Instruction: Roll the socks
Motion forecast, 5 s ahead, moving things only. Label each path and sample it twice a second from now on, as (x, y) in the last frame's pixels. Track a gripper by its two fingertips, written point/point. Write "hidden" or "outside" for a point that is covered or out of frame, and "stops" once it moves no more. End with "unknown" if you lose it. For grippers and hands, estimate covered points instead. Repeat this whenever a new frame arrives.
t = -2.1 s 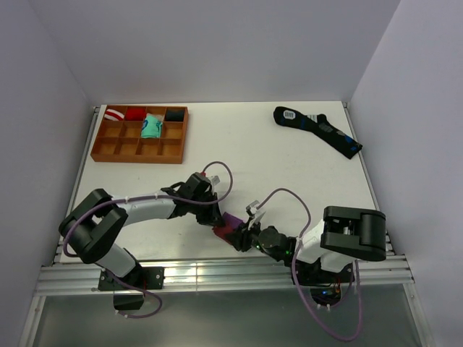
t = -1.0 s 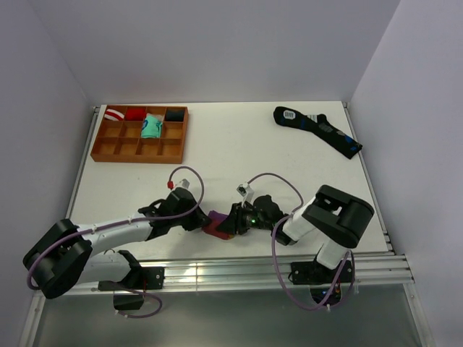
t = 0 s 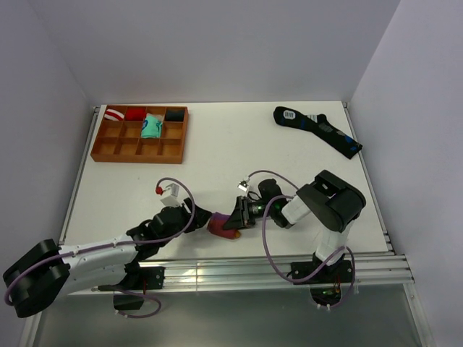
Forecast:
maroon and purple rolled sock: (224, 226) (228, 226) (229, 227) (230, 227) (232, 227) (234, 227) (236, 224) (236, 223) (233, 223) (230, 223) (229, 222)
robot's left gripper: (200, 216)/(211, 212) (205, 217)/(215, 217) (210, 221)/(220, 224) (215, 221)/(225, 225) (221, 221)/(225, 222) (228, 219)/(228, 219) stops
robot's right gripper: (225, 229)/(227, 230) (228, 228)/(231, 230) (230, 230)/(232, 231) (230, 230)/(232, 232) (230, 230)/(232, 232) (231, 228)/(236, 231) (236, 219)/(244, 221) (240, 212)/(250, 210) (234, 223)/(246, 216) (230, 231)/(244, 222) (229, 234)/(243, 224)

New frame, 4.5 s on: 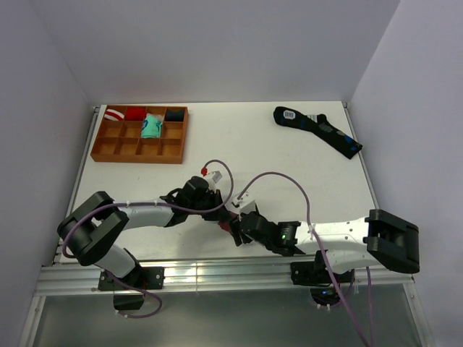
maroon and purple rolled sock: (230, 223) (229, 222) (228, 222) (228, 221) (229, 220) (229, 220) (226, 220) (219, 220) (210, 221) (204, 221) (203, 221)
robot's left gripper: (230, 217)/(230, 217) (229, 216)/(229, 216) (229, 215)/(230, 215) (230, 214)/(230, 214) (230, 214)/(231, 213) (231, 213)/(231, 212) (230, 211)/(231, 211) (219, 206)/(223, 205) (207, 196)/(213, 195) (186, 195)/(192, 192) (193, 216)/(202, 211)
robot's right gripper: (230, 232)/(244, 222) (229, 234)/(243, 224) (229, 234)/(242, 224) (228, 233)/(242, 225) (230, 232)/(241, 225) (229, 235)/(238, 230) (228, 233)/(236, 230) (219, 235)/(226, 232) (210, 238)/(215, 235) (205, 237)/(211, 236) (204, 237)/(209, 236)

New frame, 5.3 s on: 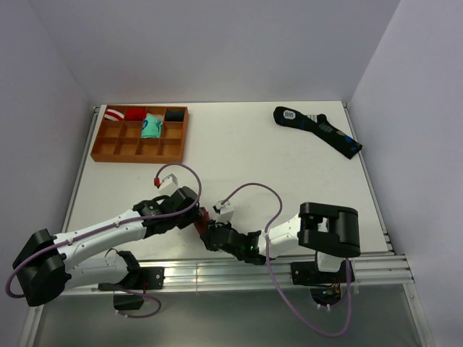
maroon and purple rolled sock: (203, 221) (203, 221) (203, 221) (203, 221) (204, 222) (205, 222) (207, 222) (209, 221) (209, 221) (204, 220) (195, 204)
robot's left gripper: (193, 217)/(202, 212) (193, 219)/(203, 213) (191, 221)/(203, 215) (192, 223)/(204, 215) (196, 222)/(207, 216) (199, 221)/(207, 216) (202, 220)/(210, 215) (204, 219)/(211, 215) (203, 219)/(211, 214) (200, 217)/(207, 213) (193, 207)/(200, 203)
robot's right gripper: (203, 238)/(208, 236) (203, 238)/(208, 236) (203, 238)/(207, 236) (202, 238)/(207, 236) (202, 238)/(206, 236) (202, 238)/(205, 236) (201, 239)/(211, 237) (206, 242)/(220, 238) (229, 243)/(245, 239) (240, 234)/(256, 231) (244, 230)/(260, 227)

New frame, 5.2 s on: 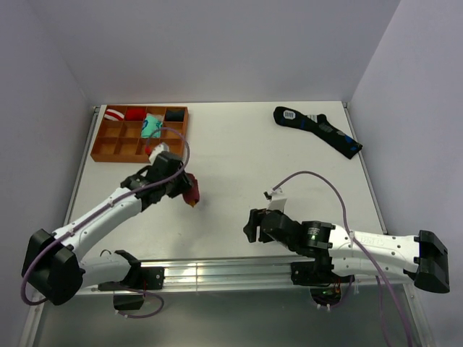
maroon and purple rolled sock: (190, 190) (176, 156) (172, 139) (169, 140) (169, 144) (169, 146) stops
robot's left gripper: (185, 187)/(192, 183) (164, 145)/(171, 141) (170, 136)/(175, 133) (168, 140)/(173, 136) (167, 145)/(173, 142) (165, 145)/(172, 143) (165, 147)/(172, 145) (165, 149)/(172, 147) stops
robot's right gripper: (245, 229)/(261, 225) (245, 220)/(262, 216) (246, 220)/(262, 214) (246, 221)/(262, 214) (246, 222)/(261, 215) stops

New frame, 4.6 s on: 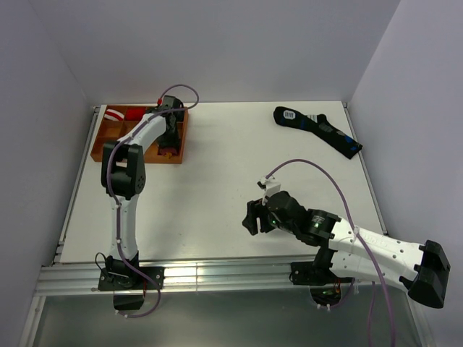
maroon and purple rolled sock: (169, 150) (169, 150) (169, 150) (169, 150) (170, 150) (174, 150) (177, 151) (168, 154) (159, 156) stops
orange wooden divided tray: (140, 134) (140, 134) (140, 134) (140, 134) (141, 135) (143, 136) (145, 138) (136, 141) (128, 144) stops
robot's left gripper: (164, 149)/(172, 149) (165, 150)/(172, 149) (166, 151)/(173, 150) (166, 152)/(174, 151) (168, 154)/(175, 152) (178, 155)/(182, 150) (178, 155)/(182, 150) (163, 159)/(167, 154) (154, 161)/(159, 157) stops

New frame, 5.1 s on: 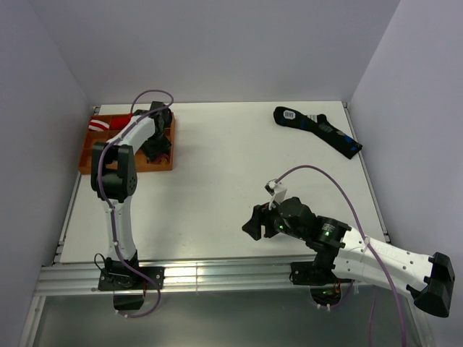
robot's left gripper: (151, 162)/(162, 155) (150, 160)/(162, 153) (148, 155)/(160, 148) (151, 158)/(163, 150) (154, 160)/(165, 152) (156, 161)/(165, 155) (161, 158)/(161, 158) (162, 160)/(162, 160) (162, 162)/(162, 162) stops

